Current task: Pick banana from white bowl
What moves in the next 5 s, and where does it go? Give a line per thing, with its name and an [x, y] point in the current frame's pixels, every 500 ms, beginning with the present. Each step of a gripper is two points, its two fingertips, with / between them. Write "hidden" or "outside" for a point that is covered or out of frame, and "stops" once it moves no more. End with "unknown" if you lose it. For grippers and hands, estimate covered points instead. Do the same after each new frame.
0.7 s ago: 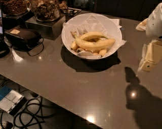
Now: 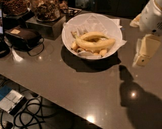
robot gripper: [134, 67]/[131, 25] [128, 63]/[124, 23] [121, 58]/[117, 21] [114, 54]/[110, 21] [108, 50]/[105, 25] [103, 48]/[101, 29] [100, 49]/[98, 33] [99, 50]/[98, 36] [98, 52]/[97, 39] [97, 53]/[96, 42] [97, 54]/[96, 43]

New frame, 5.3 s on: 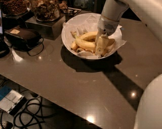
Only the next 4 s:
yellow banana: [93, 45] [94, 45] [94, 45] [94, 44] [94, 40] [91, 37] [91, 35] [86, 35] [77, 39]
robot gripper: [97, 55]/[96, 44] [96, 53]/[95, 45] [96, 53]/[95, 45] [96, 52]/[96, 44] [96, 49]/[96, 40] [95, 46]/[94, 37] [95, 45]/[94, 34] [91, 45]/[90, 35] [83, 50]/[82, 38]

